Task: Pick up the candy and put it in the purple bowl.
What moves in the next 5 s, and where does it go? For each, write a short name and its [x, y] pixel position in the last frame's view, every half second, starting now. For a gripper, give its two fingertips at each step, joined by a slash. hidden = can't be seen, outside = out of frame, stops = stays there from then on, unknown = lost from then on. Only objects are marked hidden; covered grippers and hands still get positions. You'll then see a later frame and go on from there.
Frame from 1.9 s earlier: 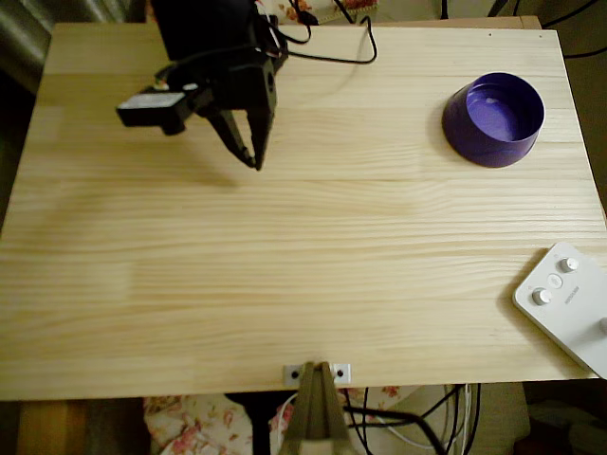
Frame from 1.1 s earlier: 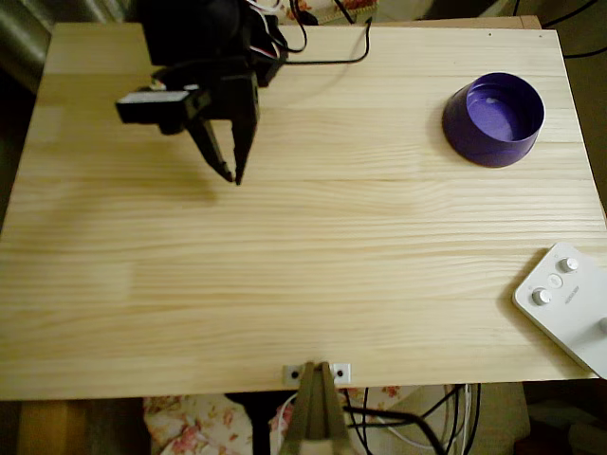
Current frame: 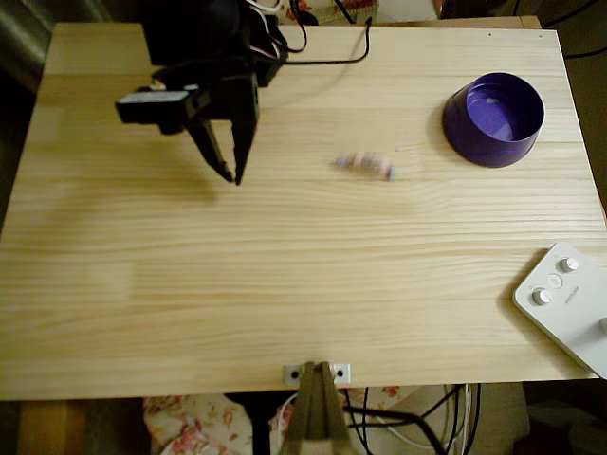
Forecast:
wrapped candy: [366, 166] [355, 206] stops
gripper: [236, 184]/[236, 184] [236, 184]/[236, 184] [236, 184]/[236, 184] [235, 185]/[235, 185] [236, 184]/[236, 184] [229, 181]/[229, 181] [297, 165]/[297, 165] [382, 160]/[375, 174] [347, 192]/[332, 213] [351, 203]/[335, 225] [361, 194]/[349, 216]

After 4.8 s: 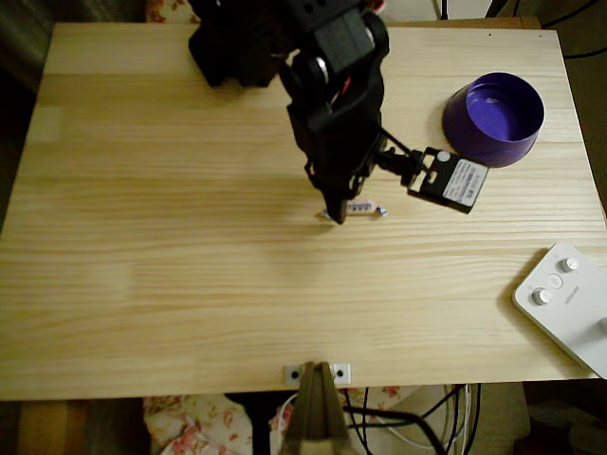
wrapped candy: [356, 209] [357, 204] [358, 201] [358, 201] [358, 201] [359, 201] [363, 199] [366, 197] [443, 118] [537, 21] [509, 92]
gripper: [356, 200]/[341, 222] [364, 194]/[359, 202] [385, 160]/[385, 160] [371, 191]/[351, 210] [376, 175]/[356, 196] [371, 192]/[351, 212] [371, 194]/[350, 213] [371, 198]/[365, 204] [392, 162]/[386, 169] [548, 22]/[547, 32] [522, 89]/[521, 98]

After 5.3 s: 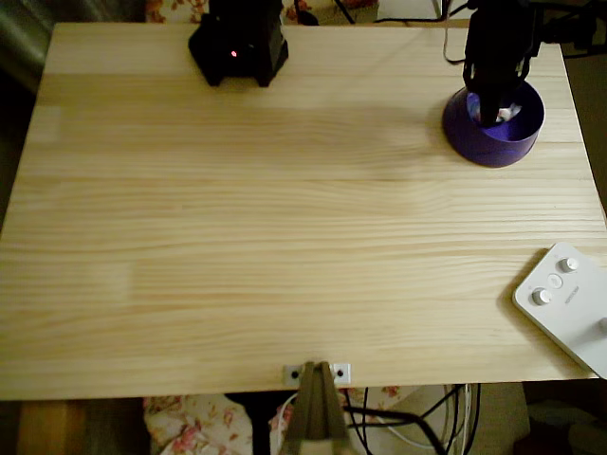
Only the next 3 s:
gripper: [495, 105]/[491, 123] [466, 104]/[466, 104] [336, 146]/[336, 146] [207, 183]/[207, 183] [216, 177]/[216, 177] stops

